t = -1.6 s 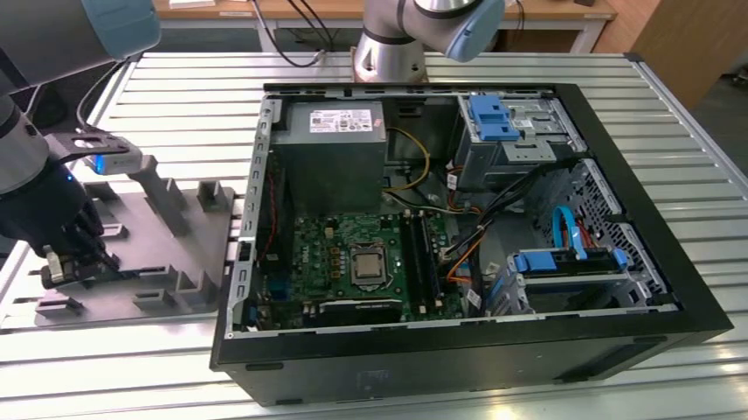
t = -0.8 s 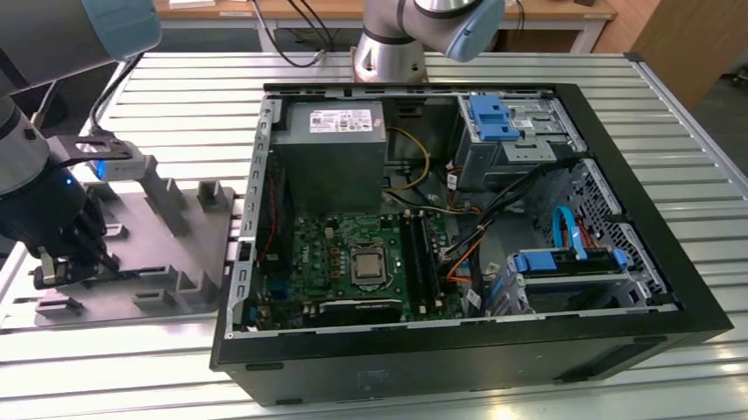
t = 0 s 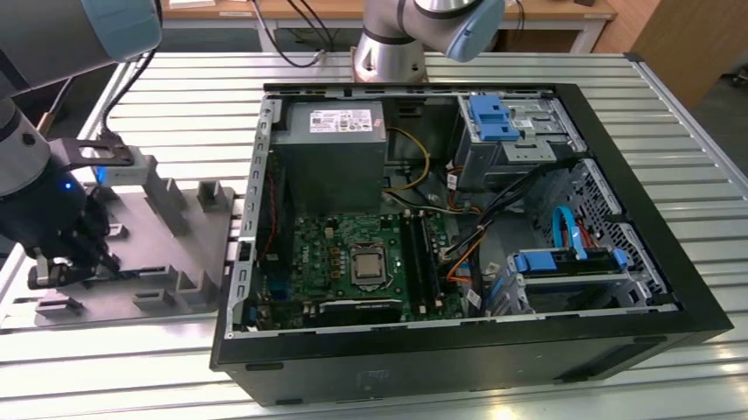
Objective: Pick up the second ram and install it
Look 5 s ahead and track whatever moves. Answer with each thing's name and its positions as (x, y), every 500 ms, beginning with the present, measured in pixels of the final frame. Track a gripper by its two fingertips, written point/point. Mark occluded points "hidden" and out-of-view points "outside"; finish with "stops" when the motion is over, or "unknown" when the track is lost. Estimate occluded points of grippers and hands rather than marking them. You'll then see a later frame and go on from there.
gripper: (110, 282)/(110, 283) (111, 283)/(111, 283) (111, 283)/(111, 283) (111, 283)/(110, 283) (113, 277)/(108, 289) (115, 273)/(106, 293) (117, 271)/(109, 291) stops

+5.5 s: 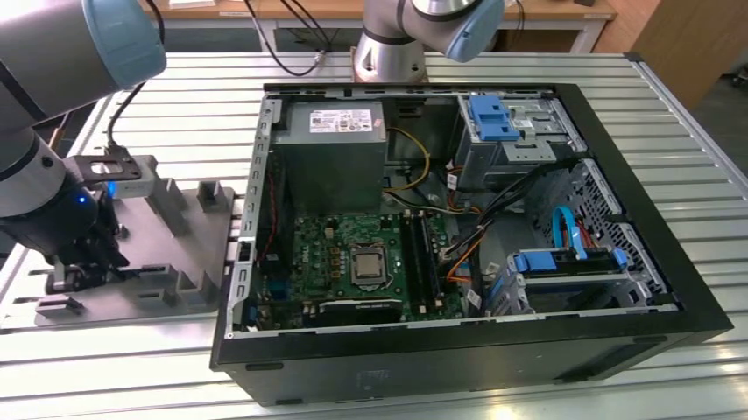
dark RAM stick: (112, 275) (113, 273) (113, 272) (113, 272) (112, 271) (109, 269) (106, 267) (103, 265) (101, 263) stops
gripper: (122, 273)/(118, 291) (121, 280)/(120, 284) (120, 280)/(120, 283) (120, 280)/(120, 283) (120, 280)/(120, 283) (119, 279)/(118, 282) (115, 276)/(115, 279) (112, 273)/(111, 275) (109, 270)/(108, 273) (106, 268)/(105, 271) (104, 266)/(103, 269)

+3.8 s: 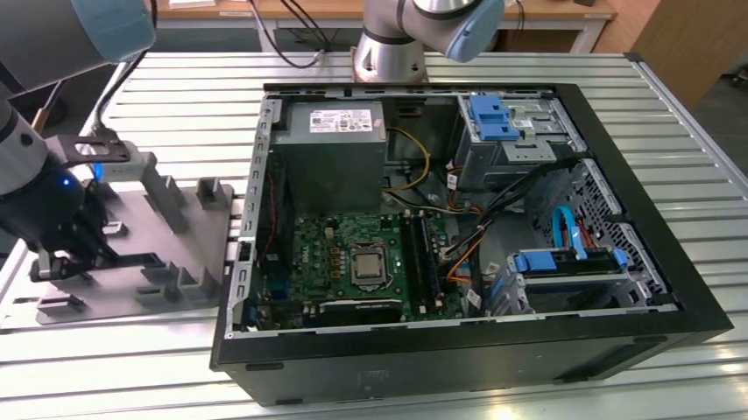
dark RAM stick: (102, 264) (100, 261) (98, 259) (97, 257) (95, 254) (94, 252) (92, 251) (92, 249) stops
gripper: (110, 271)/(109, 274) (107, 269)/(106, 272) (105, 267)/(104, 269) (102, 264)/(102, 267) (100, 263)/(99, 265) (98, 261)/(97, 263) (97, 259)/(96, 262) (96, 258)/(95, 261) (95, 257)/(94, 260) stops

